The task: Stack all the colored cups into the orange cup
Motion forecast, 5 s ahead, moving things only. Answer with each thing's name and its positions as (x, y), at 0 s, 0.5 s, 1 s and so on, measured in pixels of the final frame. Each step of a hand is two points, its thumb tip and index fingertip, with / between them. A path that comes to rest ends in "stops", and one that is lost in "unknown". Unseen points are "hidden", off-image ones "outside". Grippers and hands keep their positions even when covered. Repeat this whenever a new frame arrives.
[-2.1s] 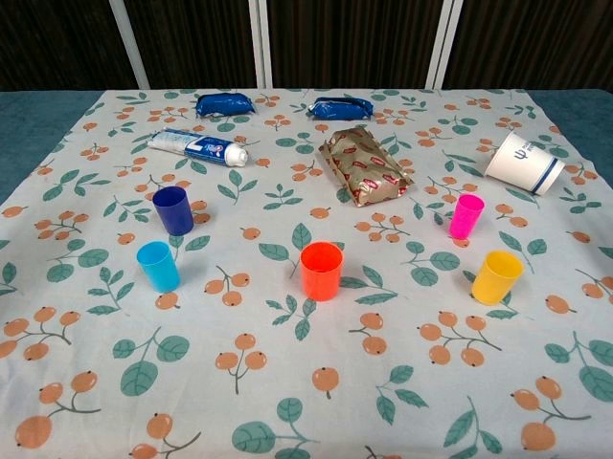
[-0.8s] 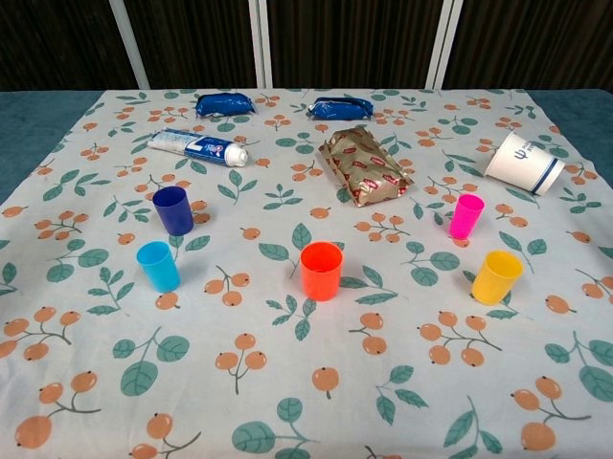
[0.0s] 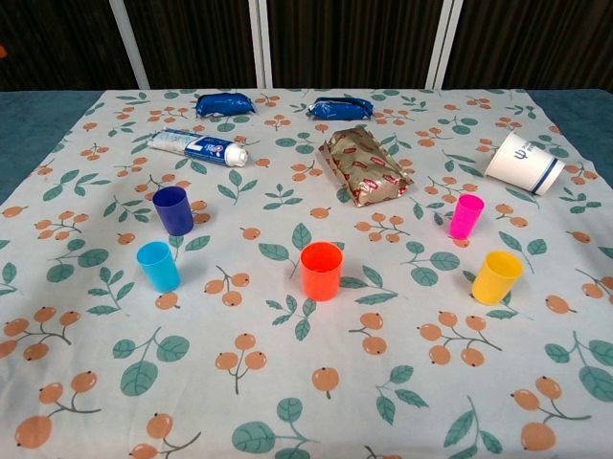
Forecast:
dark blue cup: (173, 210) (173, 210) (173, 210) (173, 210) (173, 210) (174, 210) (178, 207) (234, 190) (277, 197) (299, 212) (315, 223)
left robot hand: outside (78, 185)/(131, 115) (138, 225)/(179, 167) (156, 223)/(183, 183) (162, 219)/(187, 184) (166, 221)/(184, 191) (172, 217)/(189, 189) (225, 203)/(247, 171) (267, 212)/(292, 177) (290, 227)/(314, 192) (306, 238)/(329, 203)

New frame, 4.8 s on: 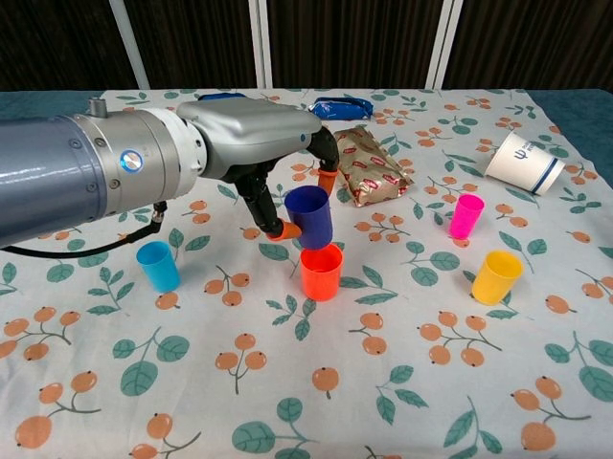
dark blue cup: (309, 217) (323, 232) (321, 248) (322, 268) stops
left robot hand: (301, 231)/(323, 197) (314, 247)/(337, 212) (310, 263)/(340, 225) (284, 248)/(355, 143) outside outside outside outside outside outside outside
right robot hand: outside outside outside outside outside outside (564, 263)/(529, 207) (534, 270)/(508, 226) (528, 288)/(507, 252) (521, 286)/(501, 251) (511, 285)/(509, 271)

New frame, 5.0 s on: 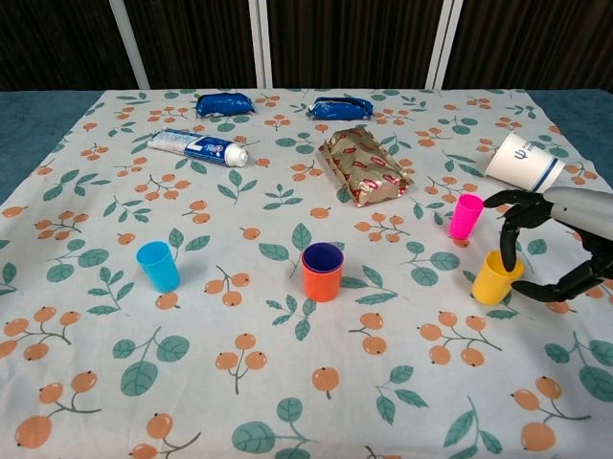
yellow cup: (497, 277) (494, 275) (492, 252) (466, 227) (393, 216) (338, 228) (319, 238) (318, 240) (337, 251) (323, 266) (323, 266)
right robot hand: (511, 285)/(509, 271) (502, 280)/(505, 273) (502, 257)/(506, 250) (478, 231)/(482, 223) (405, 220)/(409, 212) (346, 232)/(349, 224) (324, 244)/(328, 235) (322, 246)/(326, 238) (343, 260)/(336, 251) (396, 234)/(354, 162) (552, 185)/(509, 99)

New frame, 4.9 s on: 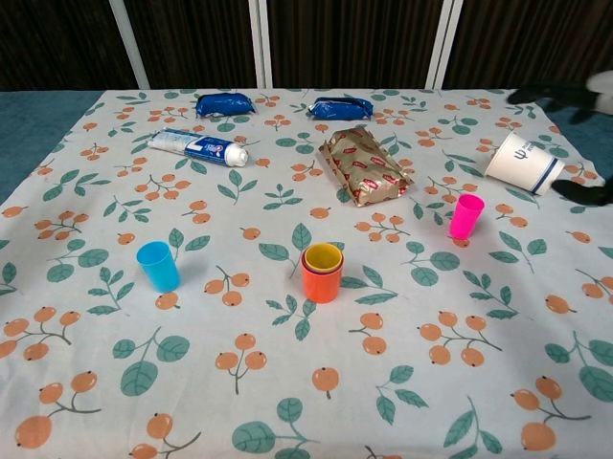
light blue cup: (158, 266) (158, 266) (158, 266) (158, 266) (158, 266) (157, 266) (157, 264) (156, 264) (198, 226) (246, 203) (296, 213)
left robot hand: outside (9, 229)/(58, 105) (63, 242)/(118, 139) (144, 271)/(199, 198) (159, 283)/(194, 235) (156, 283)/(182, 246) (156, 280)/(175, 253) (155, 280)/(172, 257) (197, 245)/(215, 218) (245, 223)/(265, 195) (295, 232)/(316, 205)

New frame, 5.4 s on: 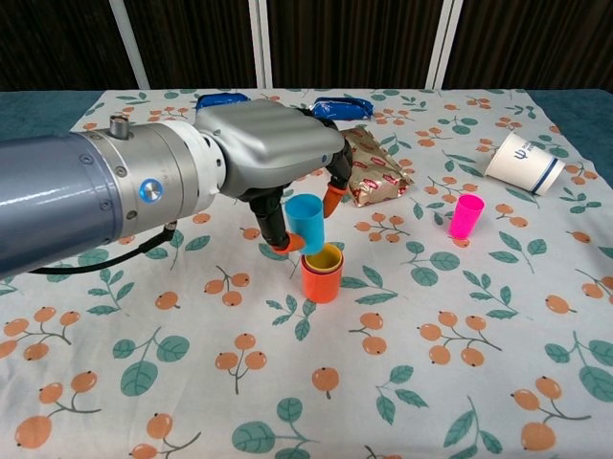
light blue cup: (305, 224) (319, 232) (322, 249) (323, 264) stops
pink cup: (466, 216) (466, 216) (466, 216) (466, 216) (466, 216) (466, 216) (466, 216) (466, 216) (466, 216) (466, 214) (466, 203)
left robot hand: (305, 243)/(325, 216) (316, 251)/(337, 226) (310, 261)/(356, 205) (230, 228)/(301, 113) (130, 173)/(183, 37) outside outside outside outside outside outside
right robot hand: outside outside outside outside outside (564, 204)/(530, 126) (474, 203)/(447, 161) (472, 215)/(455, 190) (473, 213)/(463, 195) (471, 212)/(462, 194) (473, 200)/(463, 181)

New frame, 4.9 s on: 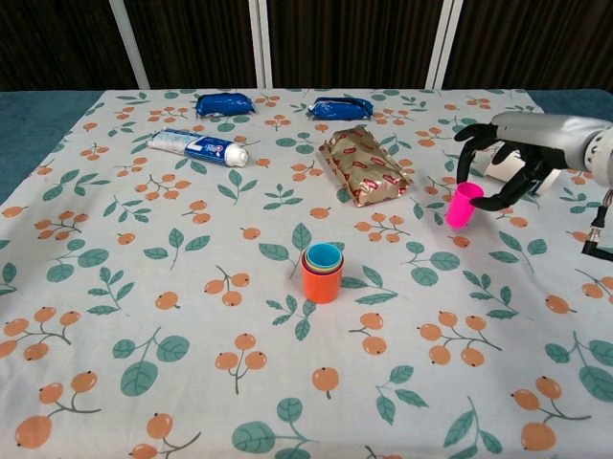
pink cup: (464, 205) (477, 195) (428, 208) (385, 218) (356, 228) (341, 230) (332, 228) (329, 234) (329, 246) (324, 263) (324, 263)
right robot hand: (469, 202)/(461, 184) (489, 193)/(473, 172) (443, 207)/(424, 182) (394, 218)/(378, 193) (363, 228)/(350, 204) (346, 230)/(335, 206) (337, 229)/(326, 204) (334, 235)/(323, 209) (339, 243)/(321, 206) (397, 216)/(354, 124) (576, 119)/(533, 5)

